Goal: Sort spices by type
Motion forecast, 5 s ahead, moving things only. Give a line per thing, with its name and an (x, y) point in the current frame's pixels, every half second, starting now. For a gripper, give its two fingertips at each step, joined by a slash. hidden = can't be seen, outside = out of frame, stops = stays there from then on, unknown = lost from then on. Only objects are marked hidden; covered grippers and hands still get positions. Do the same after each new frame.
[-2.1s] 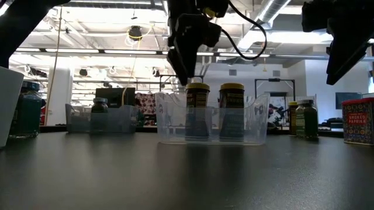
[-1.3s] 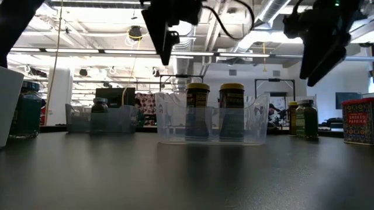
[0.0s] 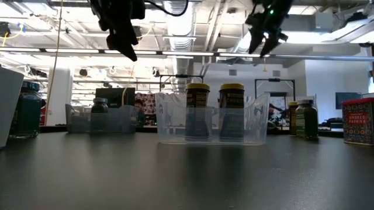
green spice jar with silver lid: (307, 120) (307, 120) (307, 120) (307, 120) (307, 120) (307, 120) (310, 116) (314, 102) (291, 74) (257, 59) (218, 47)
robot's left gripper: (136, 60)/(137, 46) (148, 58)/(150, 45) (140, 56)/(142, 42) (140, 56)/(142, 42) (140, 56)/(142, 42) (140, 56)/(142, 42) (140, 56)/(142, 42) (140, 56)/(143, 43) (140, 57)/(143, 46) stops
robot's right gripper: (249, 54)/(260, 58) (274, 67)/(289, 69) (299, 84)/(318, 83) (297, 98)/(314, 97) (301, 111)/(318, 110) (297, 115)/(314, 114) (300, 115)/(313, 114) (307, 96)/(319, 97) (288, 65)/(297, 69) (256, 51)/(262, 56) (217, 37)/(221, 44)

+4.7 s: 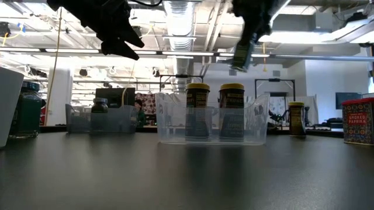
green spice jar with silver lid: (243, 54) (205, 44) (185, 39) (183, 37) (183, 37) (184, 37) (184, 38) (184, 38) (185, 38) (165, 21) (154, 23)
robot's left gripper: (139, 58)/(144, 47) (142, 57)/(147, 45) (166, 54)/(170, 46) (184, 54)/(188, 46) (186, 53)/(189, 48) (187, 53)/(189, 47) (187, 53)/(189, 48) (187, 53)/(189, 48) (186, 55)/(188, 49) (174, 36)/(177, 29) (158, 37)/(161, 29)
robot's right gripper: (242, 45)/(246, 51) (203, 35)/(204, 42) (189, 28)/(188, 36) (187, 26)/(186, 34) (188, 27)/(186, 35) (189, 28)/(187, 36) (190, 29)/(189, 37) (190, 29)/(189, 38) (200, 28)/(198, 41) (240, 29)/(244, 44) (220, 36)/(226, 55)

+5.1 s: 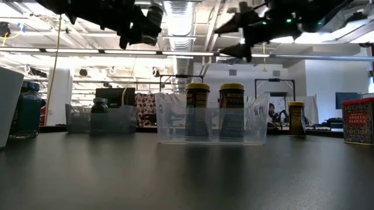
green spice jar with silver lid: (153, 25) (153, 21) (153, 17) (153, 14) (155, 13) (157, 13) (157, 14) (158, 16) (166, 24) (176, 34) (173, 31)
robot's left gripper: (158, 39)/(161, 31) (160, 34)/(162, 26) (162, 27)/(163, 18) (162, 26)/(163, 17) (163, 24)/(165, 15) (166, 25)/(168, 16) (166, 28)/(168, 17) (165, 32)/(168, 18) (164, 40)/(167, 23) (155, 33)/(158, 18) (152, 27)/(156, 17)
robot's right gripper: (214, 31)/(219, 52) (174, 8)/(175, 28) (154, 1)/(154, 22) outside/(150, 16) outside/(150, 16) (149, 1)/(149, 15) (149, 3)/(150, 15) (149, 6)/(149, 19) (154, 20)/(155, 32) (167, 29)/(168, 40) (164, 28)/(165, 39)

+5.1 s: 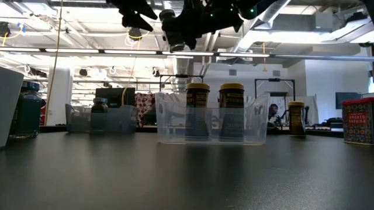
green spice jar with silver lid: (172, 30) (173, 34) (173, 35) (174, 36) (174, 37) (174, 38) (174, 37) (174, 38) (175, 39) (166, 43) (135, 51)
robot's left gripper: (153, 30)/(157, 19) (165, 28)/(166, 14) (169, 28)/(169, 14) (169, 31)/(168, 17) (173, 35)/(172, 19) (173, 41)/(173, 26) (173, 40)/(173, 30) (173, 39)/(173, 31) (173, 39)/(173, 32) (168, 44)/(169, 38) (131, 50)/(129, 45)
robot's right gripper: (163, 27)/(164, 37) (163, 30)/(164, 39) (165, 35)/(166, 44) (164, 34)/(166, 43) (164, 33)/(165, 42) (165, 35)/(166, 44) (165, 34)/(166, 43) (165, 34)/(166, 44) (166, 35)/(168, 46) (170, 40)/(174, 56) (183, 58)/(187, 73)

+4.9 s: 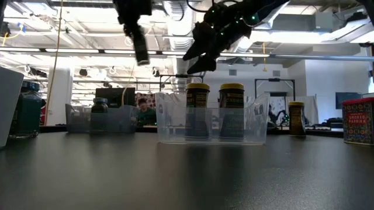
green spice jar with silver lid: (140, 46) (117, 71) (118, 91) (118, 104) (119, 109) (118, 110) (118, 110) (118, 114) stops
robot's left gripper: (141, 46)/(141, 41) (120, 68)/(116, 65) (121, 90)/(117, 87) (120, 100)/(116, 99) (120, 105)/(116, 104) (119, 105)/(116, 104) (120, 105)/(117, 103) (118, 110)/(115, 108) stops

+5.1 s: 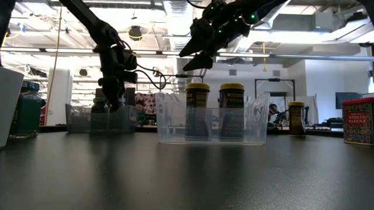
green spice jar with silver lid: (119, 116) (120, 115) (119, 116) (119, 116) (119, 116) (119, 116) (119, 116) (119, 116) (117, 116) (116, 121) (116, 125)
robot's left gripper: (119, 110)/(116, 110) (122, 110)/(118, 109) (121, 110)/(117, 109) (121, 110)/(117, 109) (120, 110)/(116, 109) (121, 110)/(115, 109) (121, 110)/(115, 109) (123, 105)/(118, 105) (111, 99)/(106, 93) (113, 71)/(112, 64) (105, 40)/(109, 27)

